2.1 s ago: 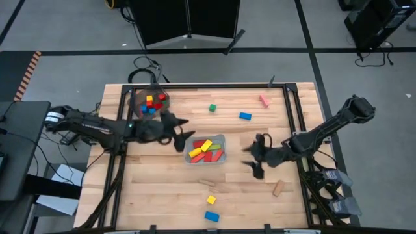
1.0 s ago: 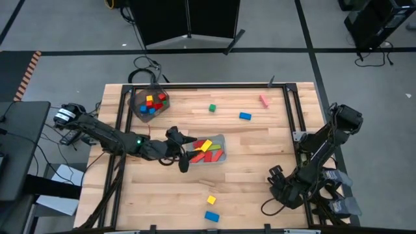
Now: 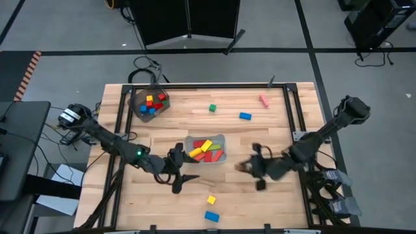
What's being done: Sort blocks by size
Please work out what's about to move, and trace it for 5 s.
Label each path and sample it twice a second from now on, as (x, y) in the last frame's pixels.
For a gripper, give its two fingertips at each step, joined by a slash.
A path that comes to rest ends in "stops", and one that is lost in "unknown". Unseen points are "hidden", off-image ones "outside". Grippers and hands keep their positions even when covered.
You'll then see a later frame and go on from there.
thick natural wood block: (241, 168) (225, 160) (209, 153) (202, 150) stops
yellow cube: (211, 200) (211, 200) (211, 200) hidden hidden (212, 184) (187, 145) (157, 108) hidden (146, 110) (146, 110)
robot's left gripper: (199, 162)/(199, 176) (208, 180)/(206, 195) (212, 192)/(208, 206) (214, 195)/(210, 207) (214, 192)/(211, 203) (215, 191)/(213, 197) (194, 144)/(195, 150) (154, 103)/(159, 104) (149, 101)/(163, 103) (170, 109)/(178, 116) (177, 129)/(181, 139)
robot's right gripper: (241, 172)/(241, 166) (213, 150)/(214, 143) (218, 138)/(220, 121) (232, 142)/(233, 127) (230, 147)/(232, 132) (231, 146)/(233, 130) (230, 149)/(232, 134) (222, 166)/(222, 151) (214, 192)/(212, 176) (221, 220)/(216, 202) (215, 226)/(213, 209)

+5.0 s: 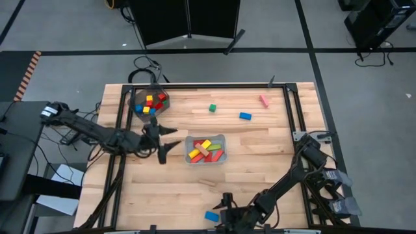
blue rectangular block: (212, 216) (212, 215) (212, 194) (212, 156) (211, 150) (218, 155) stops
slim natural wood block: (207, 183) (207, 183) (207, 183) (207, 183) (207, 183) (207, 183) (207, 181) (205, 148) (201, 137) stops
robot's left gripper: (178, 130)/(181, 141) (188, 151)/(189, 163) (198, 171)/(198, 184) (206, 179)/(206, 191) (207, 180)/(207, 192) (206, 176)/(205, 187) (206, 184)/(205, 186) (203, 148)/(204, 150) (199, 138)/(202, 146) (202, 125)/(205, 138) (195, 95)/(200, 106)
robot's right gripper: (215, 227)/(213, 209) (213, 221)/(213, 209) (211, 204)/(211, 197) (213, 156)/(215, 150) (210, 156)/(214, 142) (219, 169)/(222, 152) (223, 171)/(227, 156) (220, 160)/(225, 146) (241, 126)/(249, 117) (243, 120)/(248, 111) (244, 121)/(248, 111)

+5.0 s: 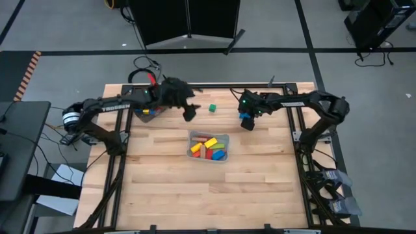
blue rectangular block: (245, 116) (235, 125) (225, 133) (217, 145) (214, 153) stops
robot's left gripper: (195, 97)/(200, 107) (196, 88)/(202, 96) (200, 90)/(206, 97) (204, 92)/(210, 99) (205, 94)/(212, 102) (209, 101)/(215, 108) (209, 103)/(215, 109) (210, 105)/(214, 111) stops
robot's right gripper: (245, 121)/(249, 111) (245, 122)/(247, 117) (236, 123)/(238, 118) (214, 147)/(216, 142) (219, 145)/(225, 129) (227, 143)/(232, 129) stops

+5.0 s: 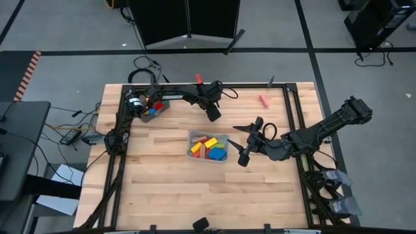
pink rectangular block: (264, 101) (264, 101) (264, 101) (264, 101) (264, 101) hidden hidden hidden hidden (242, 104) (230, 127)
robot's left gripper: (211, 106)/(213, 110) (209, 107)/(211, 111) (203, 103)/(206, 107) (181, 101)/(184, 105) (153, 98)/(157, 101) (152, 96)/(158, 100) (163, 90)/(168, 94) (164, 89)/(169, 94) (166, 96)/(169, 102) (157, 95)/(159, 102) (155, 100)/(157, 106)
robot's right gripper: (227, 140)/(233, 127) (228, 139)/(233, 127) (228, 139)/(234, 126) (228, 139)/(233, 126) (227, 125)/(234, 114) (248, 105)/(258, 99) (259, 104)/(269, 100) (259, 107)/(268, 102) (261, 105)/(266, 103) (251, 106)/(253, 105) (222, 136)/(223, 133)

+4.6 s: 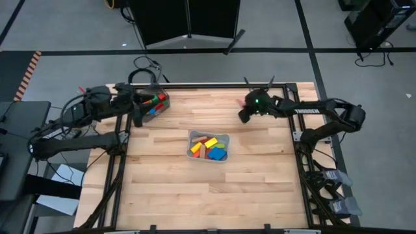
pink rectangular block: (242, 104) (226, 133) (220, 144) stops
robot's left gripper: (155, 96)/(158, 103) (155, 101)/(158, 107) (163, 110)/(165, 116) (169, 125)/(169, 125) (169, 133)/(169, 133) (169, 133)/(169, 133) (168, 132)/(168, 132) (162, 128)/(162, 128) (162, 129)/(162, 129) (166, 134)/(166, 135) (166, 134)/(166, 135)
robot's right gripper: (244, 107)/(246, 105) (222, 141)/(223, 136) (222, 142)/(222, 137) (242, 142)/(242, 142) (251, 146)/(251, 146) (257, 144)/(257, 144) (260, 141)/(260, 141) stops

